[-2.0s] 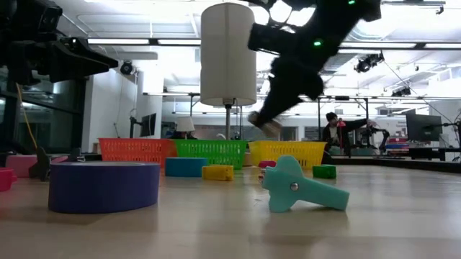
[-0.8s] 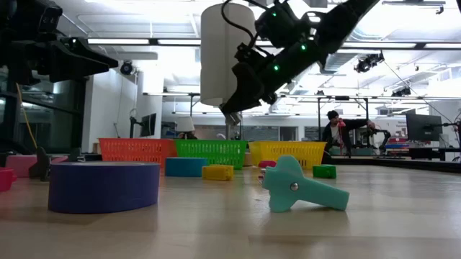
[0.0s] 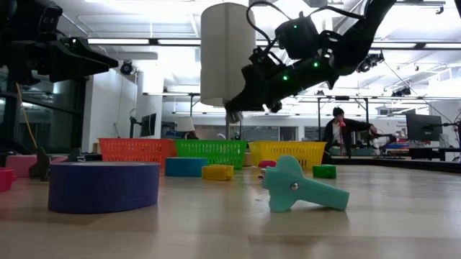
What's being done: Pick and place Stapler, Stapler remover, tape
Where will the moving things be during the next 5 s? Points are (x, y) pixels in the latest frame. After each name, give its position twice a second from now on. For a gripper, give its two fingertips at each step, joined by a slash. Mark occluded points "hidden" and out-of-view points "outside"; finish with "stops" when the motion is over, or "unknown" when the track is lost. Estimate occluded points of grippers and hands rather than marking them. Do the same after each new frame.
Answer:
beige staple remover: (234, 117) (229, 132) hidden hidden hidden hidden hidden hidden hidden hidden hidden
robot's right gripper: (225, 109)/(227, 110) (220, 125)/(223, 126) (223, 131)/(229, 132) (225, 118)/(233, 121) (237, 111)/(242, 115) (248, 109)/(251, 117) (292, 106)/(283, 118) (336, 105)/(314, 118) (346, 165)/(312, 172) (354, 204)/(311, 197) (318, 222)/(292, 200)

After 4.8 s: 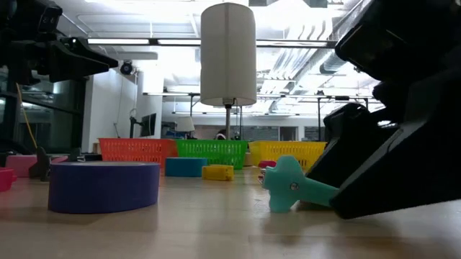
teal staple remover: (300, 186) (300, 186) (286, 180) (250, 145) (194, 102) (195, 122) (217, 135) (219, 140) hidden hidden hidden
robot's right gripper: (332, 222)/(300, 202) (301, 212)/(284, 193) (279, 202)/(274, 194) (241, 159)/(242, 160) (184, 110)/(189, 111) (190, 122)/(195, 121) (222, 139)/(226, 138) (221, 141)/(228, 139) (220, 135)/(231, 131) (281, 102)/(293, 102) (323, 129)/(343, 129)

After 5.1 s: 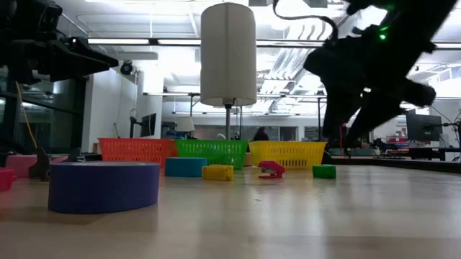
green mini stapler: (324, 172) (324, 172) (324, 172) (324, 172) (322, 172) (322, 172) (300, 165) (246, 102) (209, 53) (196, 39) (189, 36)
robot's left gripper: (116, 65)/(108, 70) (116, 66)/(108, 70) (116, 66)/(108, 70) (116, 66)/(108, 70) (116, 66)/(108, 70) (116, 66)/(108, 70) (115, 63)/(104, 67) (114, 58)/(102, 62) (129, 30)/(118, 30) (159, 34)/(149, 29) (185, 31)/(175, 29)
robot's right gripper: (325, 135)/(347, 137) (309, 145)/(331, 153) (314, 164)/(333, 168) (318, 169)/(332, 172) (315, 176)/(324, 178) (322, 179)/(329, 180) (304, 173)/(307, 174) (241, 114)/(244, 114) (204, 43)/(206, 44) (182, 37)/(184, 37) (180, 41)/(182, 41)

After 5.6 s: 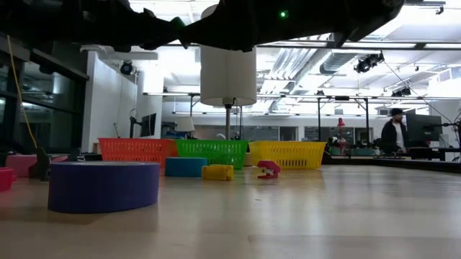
green mini stapler: (181, 32) (182, 35) (183, 38) (184, 41) (186, 50) (172, 83) (161, 118) (158, 136) hidden hidden hidden
robot's left gripper: (185, 33)/(175, 30) (185, 29)/(176, 26) (185, 30)/(180, 29) (184, 34)/(181, 33) (185, 41)/(183, 41) (176, 81)/(176, 83) (158, 115)/(159, 118) (158, 132)/(159, 133) (158, 134)/(160, 136) (166, 126)/(166, 129) (172, 105)/(169, 105)
robot's right gripper: (178, 36)/(180, 36) (177, 38)/(179, 39) (177, 38)/(179, 39) (178, 43)/(181, 44) (186, 50)/(192, 50) (210, 67)/(222, 66) (212, 73)/(224, 73) (213, 79)/(226, 78) (209, 86)/(221, 86) (225, 91)/(232, 91) (263, 138)/(259, 132)

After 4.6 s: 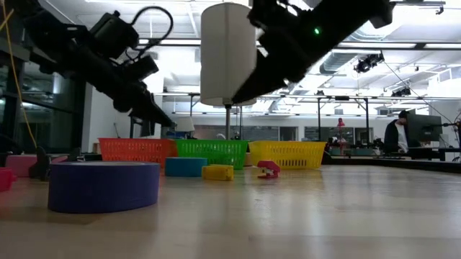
pink mini stapler: (269, 170) (269, 170) (269, 170) (269, 170) (269, 170) (264, 165) (241, 142) (197, 68) (195, 56) (192, 45) (191, 40)
robot's left gripper: (168, 121)/(168, 123) (172, 104)/(169, 104) (172, 105)/(168, 104) (171, 106)/(167, 107) (170, 107)/(166, 107) (170, 107)/(166, 107) (176, 97)/(171, 96) (183, 68)/(174, 67) (187, 50)/(179, 48) (188, 40)/(181, 36) (189, 40)/(183, 36)
robot's right gripper: (233, 101)/(238, 100) (268, 142)/(261, 137) (273, 151)/(263, 145) (281, 170)/(265, 161) (279, 183)/(265, 175) (279, 182)/(274, 179) (243, 150)/(243, 148) (195, 74)/(197, 75) (189, 54)/(191, 55) (188, 50)/(191, 51) (186, 40)/(189, 41)

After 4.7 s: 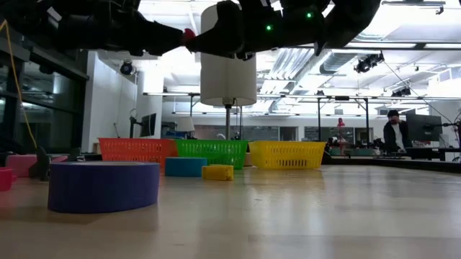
pink mini stapler: (191, 40) (191, 40) (190, 39) (190, 38) (190, 39) (189, 52) (176, 96) (148, 127) (142, 132) (142, 132) hidden
robot's left gripper: (188, 40)/(181, 36) (189, 37)/(184, 32) (189, 35)/(185, 31) (188, 34)/(186, 33) (187, 35)/(186, 33) (187, 40)/(186, 39) (173, 94)/(174, 95) (147, 119)/(148, 121) (141, 123)/(142, 126) (141, 122)/(143, 127) (145, 120)/(147, 127)
robot's right gripper: (187, 44)/(189, 45) (186, 41)/(189, 42) (186, 41)/(189, 42) (186, 42)/(189, 43) (186, 43)/(189, 44) (188, 48)/(197, 50) (202, 85)/(214, 84) (203, 95)/(214, 96) (205, 100)/(216, 102) (205, 101)/(215, 103) (210, 106)/(217, 109)

